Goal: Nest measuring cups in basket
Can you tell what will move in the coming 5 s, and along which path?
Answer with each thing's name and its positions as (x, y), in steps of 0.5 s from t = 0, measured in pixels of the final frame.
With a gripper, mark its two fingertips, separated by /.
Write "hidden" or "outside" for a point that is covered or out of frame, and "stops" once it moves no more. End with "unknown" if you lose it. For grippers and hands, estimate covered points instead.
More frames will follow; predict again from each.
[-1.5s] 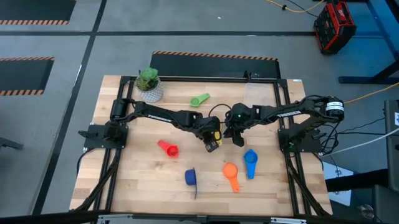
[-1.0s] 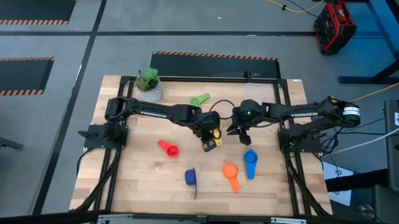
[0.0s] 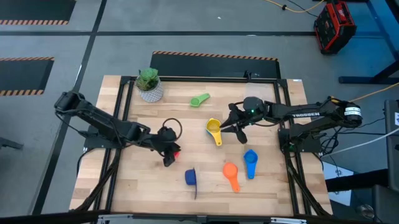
dark blue measuring cup: (191, 179) (191, 179) (191, 179) (191, 179) (191, 179) (191, 179) (192, 179) (194, 177) (198, 170) (203, 164) (216, 136)
robot's left gripper: (180, 147)/(181, 150) (179, 147)/(180, 149) (180, 147)/(180, 149) (180, 147)/(180, 149) (180, 147)/(180, 149) (180, 147)/(180, 149) (180, 147)/(180, 149) (180, 147)/(180, 149) (180, 147)/(180, 149) (180, 146)/(181, 148) (186, 138)/(186, 140)
robot's right gripper: (221, 131)/(220, 127) (211, 143)/(208, 137) (203, 167)/(198, 161) (198, 173)/(193, 168) (195, 174)/(190, 169) (194, 174)/(189, 168) (191, 175)/(187, 169) (191, 174)/(188, 171) (190, 173)/(189, 171) (200, 155)/(199, 153) (216, 127)/(215, 126)

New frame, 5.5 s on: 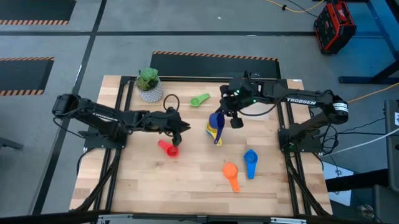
robot's right gripper: (217, 115)/(216, 113) (217, 119)/(216, 118) (216, 119)/(216, 117) (217, 118)/(216, 116) (217, 117)/(216, 114) (217, 117)/(216, 114) (216, 116)/(215, 114) (216, 118)/(214, 111) (215, 117)/(212, 110) (215, 115)/(213, 109) (228, 112)/(226, 105)

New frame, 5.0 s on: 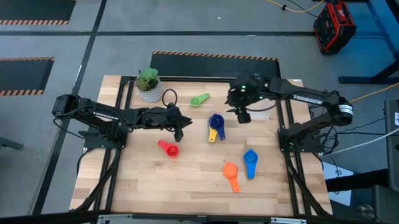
robot's left gripper: (192, 120)/(193, 122) (199, 118)/(200, 120) (201, 121)/(202, 123) (201, 121)/(202, 123) (201, 121)/(202, 123) (201, 121)/(202, 123) (201, 127)/(202, 129) (199, 130)/(200, 132) (209, 130)/(210, 132) (214, 131)/(215, 133) (210, 132)/(212, 134)
robot's right gripper: (228, 112)/(226, 105) (222, 114)/(221, 107) (216, 115)/(216, 108) (212, 116)/(212, 109) (213, 114)/(213, 108) (224, 120)/(223, 114) (232, 136)/(232, 130) (230, 138)/(230, 132) (227, 137)/(227, 131) (222, 135)/(223, 129) (226, 135)/(226, 129)

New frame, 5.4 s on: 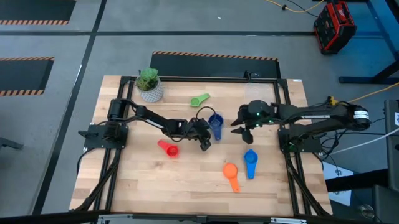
robot's left gripper: (210, 134)/(211, 136) (209, 134)/(210, 136) (208, 135)/(209, 137) (207, 135)/(208, 137) (207, 139)/(208, 142) (207, 143)/(207, 145) stops
robot's right gripper: (231, 132)/(231, 126) (235, 128)/(235, 122) (237, 133)/(235, 125) (237, 136)/(235, 121) (239, 142)/(234, 128) (238, 162)/(230, 145) (232, 168)/(226, 152) (233, 173)/(227, 158) (233, 178)/(226, 163) stops

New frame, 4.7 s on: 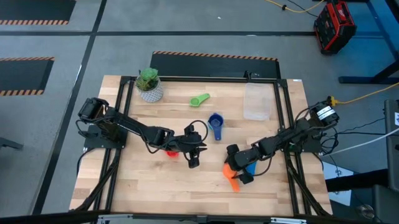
orange measuring cup: (231, 175) (231, 175) (229, 173) (220, 165) (202, 148) (194, 124) (193, 115) (193, 114) (194, 112) stops
robot's left gripper: (207, 145)/(207, 148) (207, 145)/(207, 148) (207, 145)/(207, 148) (204, 144)/(204, 147) (183, 137)/(183, 140) (181, 135)/(181, 138) (181, 125)/(182, 128) (183, 121)/(184, 123) stops
robot's right gripper: (232, 178)/(225, 163) (231, 178)/(225, 163) (231, 176)/(225, 164) (220, 169)/(216, 157) (200, 152)/(198, 139) (190, 125)/(194, 111) (189, 118)/(194, 104) (189, 116)/(195, 102) stops

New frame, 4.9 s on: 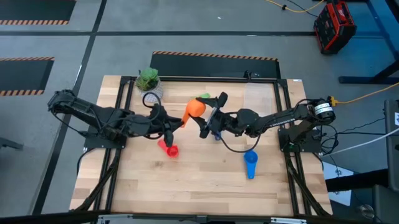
robot's left gripper: (183, 119)/(184, 121) (187, 119)/(188, 121) (187, 119)/(187, 120) (187, 119)/(187, 119) (186, 117)/(186, 117) (185, 113)/(185, 113) (184, 109)/(184, 110) (190, 112)/(190, 112) (190, 108)/(190, 108) (188, 104)/(188, 104) (188, 105)/(188, 105)
robot's right gripper: (189, 114)/(196, 99) (189, 114)/(196, 100) (189, 115)/(196, 100) (188, 117)/(196, 100) (191, 117)/(198, 100) (199, 117)/(204, 99) (219, 107)/(223, 89) (224, 100)/(231, 88) (223, 95)/(232, 87) (216, 101)/(225, 101) (206, 105)/(215, 107)

